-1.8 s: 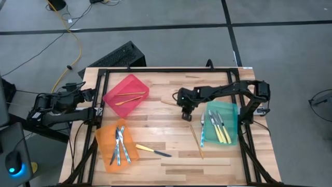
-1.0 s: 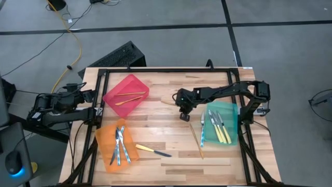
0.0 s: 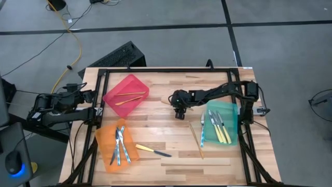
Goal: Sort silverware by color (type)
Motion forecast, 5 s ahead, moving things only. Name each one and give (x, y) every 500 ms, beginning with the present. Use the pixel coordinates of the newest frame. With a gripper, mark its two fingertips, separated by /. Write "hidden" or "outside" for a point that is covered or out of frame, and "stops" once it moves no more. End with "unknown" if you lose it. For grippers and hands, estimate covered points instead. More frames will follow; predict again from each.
robot's right gripper: (174, 110)/(175, 104) (173, 107)/(174, 102) (176, 105)/(176, 105) (173, 103)/(174, 103) (172, 101)/(172, 101) (165, 98)/(166, 95) (163, 100)/(166, 95) (165, 105)/(168, 100) (167, 103)/(167, 103) (165, 101)/(166, 101) (161, 95)/(161, 95)

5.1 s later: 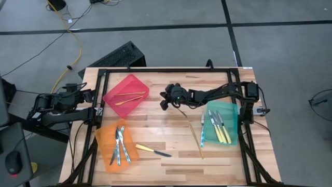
slim gold knife: (176, 106) (171, 106) (166, 106) (164, 105) (164, 106) (164, 106) (160, 104) (145, 103) (129, 101) (131, 92) (131, 96)
robot's right gripper: (160, 94)/(160, 94) (156, 93)/(157, 93) (151, 94)/(151, 93) (150, 93)/(150, 93) (149, 96)/(150, 95) (150, 95)/(150, 94) (150, 92)/(150, 92) (138, 94)/(138, 93) (115, 100)/(114, 99) (118, 91)/(118, 91) (119, 99)/(119, 98)

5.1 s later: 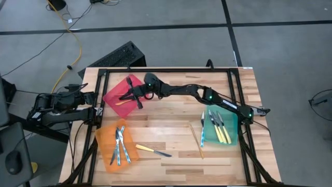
slim gold knife: (131, 97) (132, 97) (132, 97) (131, 100) (132, 103) stops
robot's right gripper: (120, 99)/(120, 99) (121, 100)/(120, 99) (121, 100)/(121, 99) (121, 98)/(121, 95) (119, 91)/(118, 87) (148, 94)/(148, 91) (177, 128)/(177, 124) (187, 145)/(188, 141) (184, 142)/(186, 138) (180, 137)/(183, 131) (156, 139)/(156, 131)

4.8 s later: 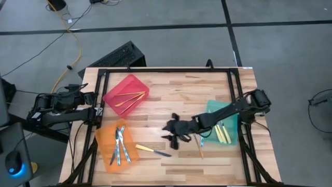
robot's right gripper: (163, 138)/(164, 131) (147, 142)/(147, 134) (145, 149)/(145, 141) (146, 146)/(145, 140) (144, 142)/(144, 136) (145, 137)/(146, 130) (149, 138)/(149, 131) (162, 145)/(163, 139) (155, 147)/(155, 141) (152, 150)/(151, 143) (143, 151)/(143, 144)

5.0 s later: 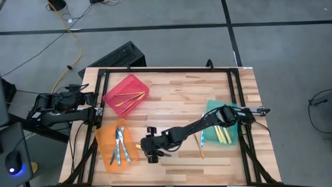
yellow-handled knife: (154, 151) (154, 151) (154, 150) (155, 150) (155, 149) (156, 145) (163, 126) (183, 117) (203, 107) (214, 112) (220, 120)
robot's right gripper: (143, 151)/(143, 144) (145, 151)/(146, 145) (142, 149)/(143, 142) (143, 150)/(145, 143) (145, 145)/(146, 143) (145, 138)/(147, 136) (152, 119)/(154, 117) (161, 105)/(163, 103) (189, 96)/(191, 94) (209, 100)/(211, 100) (213, 107)/(215, 107)

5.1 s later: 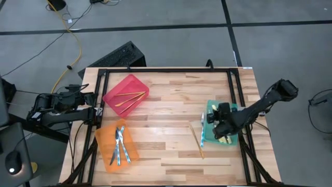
yellow-handled knife: (222, 122) (221, 124) (221, 126) (220, 127) stops
robot's right gripper: (213, 109)/(215, 108) (214, 112)/(216, 111) (211, 115)/(215, 114) (209, 117)/(215, 116) (211, 116)/(218, 112) (203, 117)/(210, 113) (196, 131)/(198, 129) (201, 134)/(201, 134) (204, 134)/(204, 134) (198, 137)/(198, 137) (181, 133)/(182, 132)

